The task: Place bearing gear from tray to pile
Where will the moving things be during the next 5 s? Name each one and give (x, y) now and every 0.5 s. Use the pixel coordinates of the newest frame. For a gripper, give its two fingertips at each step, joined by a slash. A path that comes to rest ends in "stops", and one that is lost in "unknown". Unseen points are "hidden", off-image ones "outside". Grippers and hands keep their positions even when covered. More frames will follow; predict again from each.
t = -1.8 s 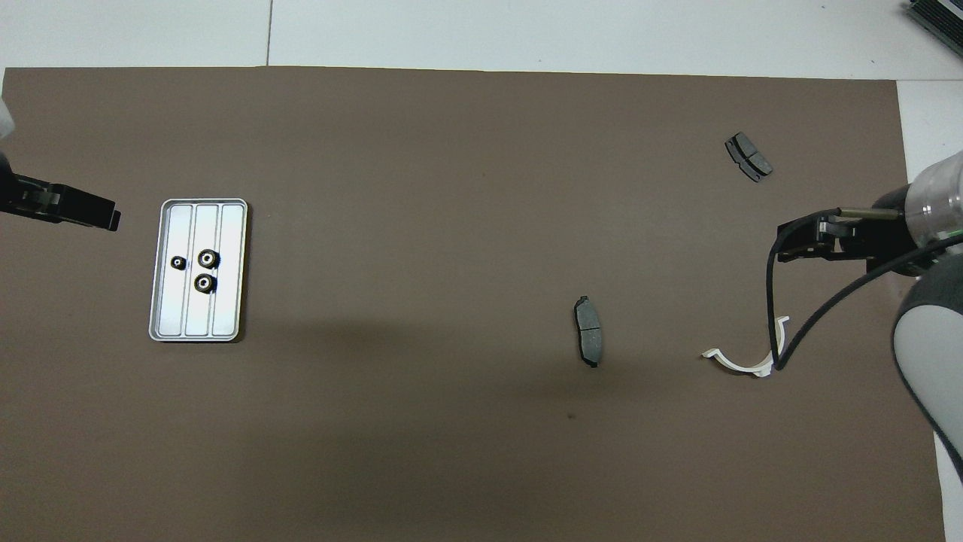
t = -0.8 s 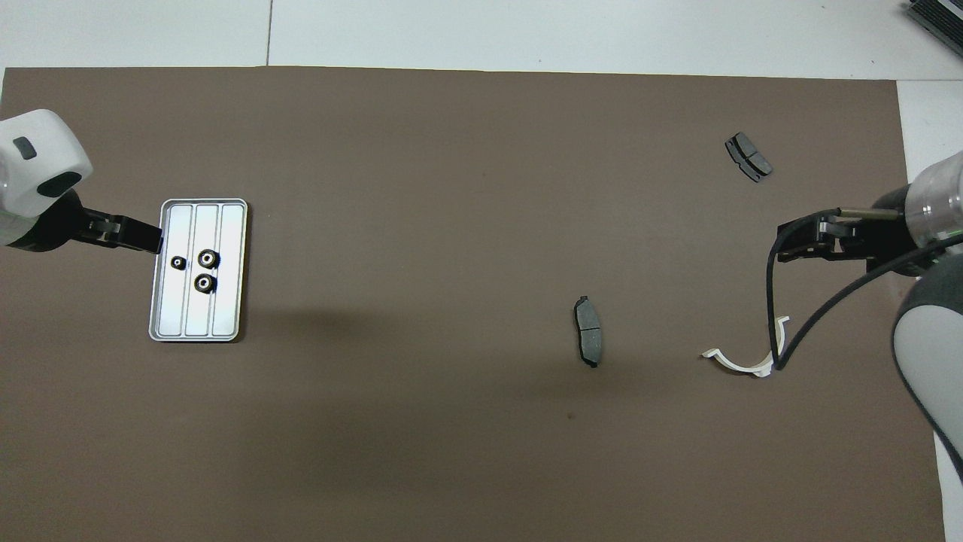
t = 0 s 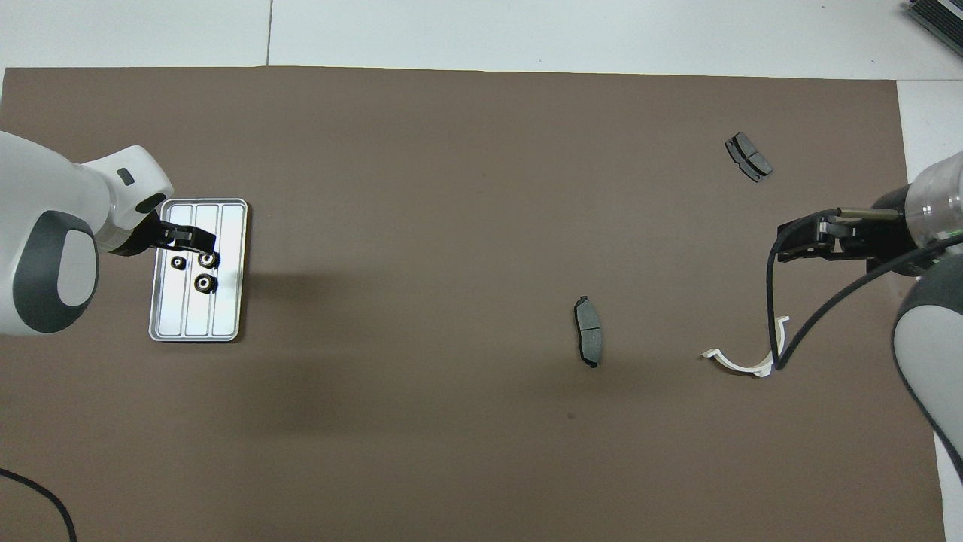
black bearing gear: (205, 283) (205, 283) (205, 283) (205, 283) (206, 282) (276, 253) hidden hidden (427, 318) stops
robot's left gripper: (208, 251)/(166, 246) (220, 271)/(183, 267) (219, 280)/(182, 276) (215, 286)/(183, 282) (213, 280)/(194, 277) (277, 251)/(257, 249) (390, 286)/(370, 286) (440, 322)/(404, 320) (378, 266)/(336, 268) (231, 235)/(191, 235) (220, 233)/(181, 233)
robot's right gripper: (868, 263)/(785, 253) (868, 263)/(785, 253) (868, 263)/(785, 253) (868, 263)/(785, 253) (868, 263)/(785, 253) (868, 263)/(785, 253) (886, 255)/(802, 243) outside/(896, 257) (934, 268)/(850, 250) (853, 249)/(771, 237) (805, 238)/(726, 228)

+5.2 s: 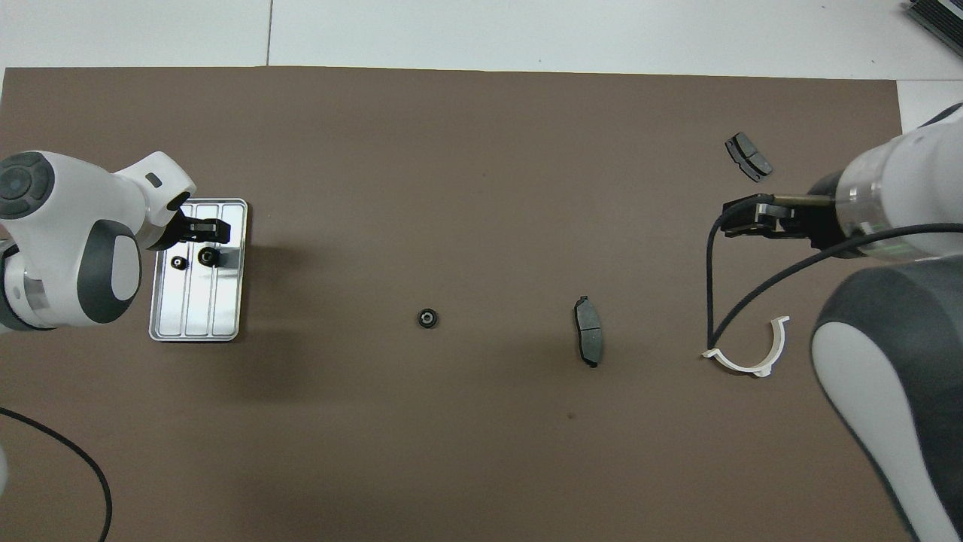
black bearing gear: (208, 257) (208, 257) (208, 257) (207, 249) (220, 236) (267, 232) hidden hidden (426, 307) stops
robot's left gripper: (225, 236)/(186, 236) (222, 244)/(184, 244) (220, 250)/(195, 249) (216, 249)/(196, 249) (223, 226)/(202, 225) (279, 225)/(258, 226) (383, 256)/(363, 259) (440, 295)/(409, 299) (347, 245)/(292, 251) (203, 239)/(146, 237) (198, 252)/(149, 250)
robot's right gripper: (749, 241)/(673, 232) (581, 257)/(516, 247) (478, 278)/(422, 271) (452, 312)/(401, 306) (442, 318)/(408, 314) (445, 309)/(426, 307) (565, 292)/(544, 289) (693, 277)/(672, 276) (759, 267)/(739, 267) (761, 254)/(716, 253) (664, 257)/(609, 251)

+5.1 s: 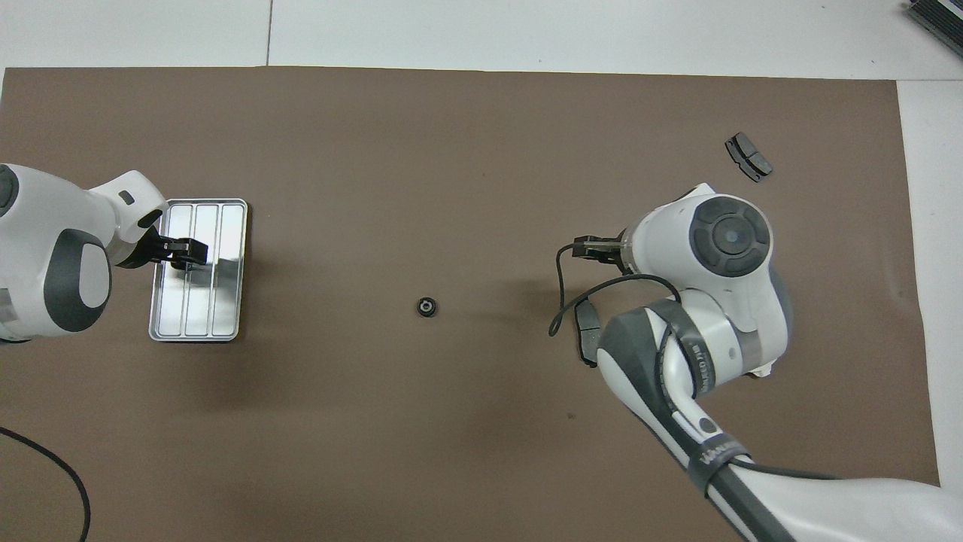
small black bearing gear: (178, 262) (178, 262) (179, 261) (195, 244) (246, 225) (319, 234) (358, 243) (378, 255) (398, 276) (396, 285) (396, 285)
robot's left gripper: (199, 254)/(153, 252) (195, 258)/(160, 258) (190, 259)/(169, 259) (190, 242)/(176, 242) (275, 224)/(261, 226) (334, 236)/(320, 239) (368, 250)/(354, 253) (412, 277)/(384, 280) (368, 227)/(311, 237) (219, 209)/(147, 212) (168, 209)/(82, 210)
robot's right gripper: (645, 260)/(589, 252) (544, 285)/(488, 275) (473, 298)/(421, 286) (445, 310)/(399, 301) (443, 313)/(410, 308) (440, 308)/(418, 305) (478, 288)/(459, 285) (589, 273)/(570, 271) (664, 276)/(645, 275) (685, 273)/(646, 271) (617, 267)/(562, 263)

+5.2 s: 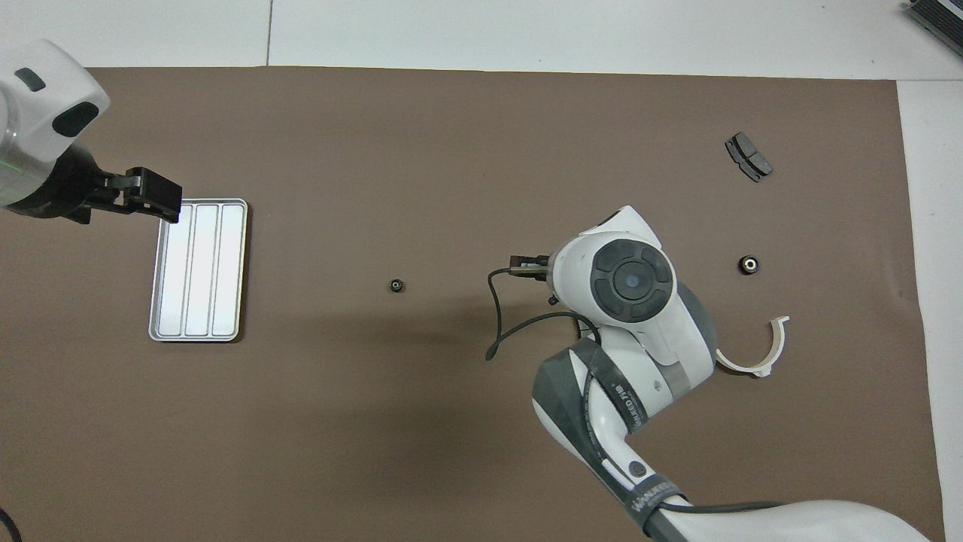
robot's left gripper: (171, 212)/(86, 213) (177, 218)/(95, 219) (143, 216)/(59, 221) stops
robot's right gripper: (579, 272)/(523, 266) (476, 293)/(422, 287) (437, 292)/(389, 290) (420, 284)/(379, 283) (416, 279)/(381, 279) (417, 283)/(386, 283) (411, 280)/(390, 281) (408, 278)/(388, 278) (406, 280)/(389, 281) (406, 273)/(394, 273) (480, 228)/(467, 226)

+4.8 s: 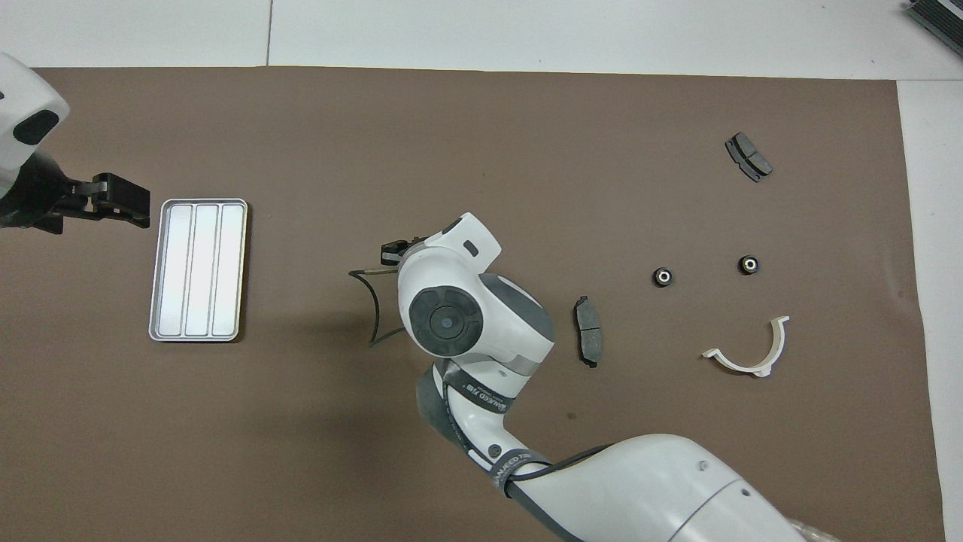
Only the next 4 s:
robot's right gripper: (430, 245)/(417, 245) (568, 219)/(555, 217) (677, 229)/(664, 226) (725, 234)/(711, 232) (758, 233)/(703, 223) (813, 231)/(742, 222) (877, 228)/(793, 221) (877, 229)/(794, 221) (892, 252)/(806, 243)

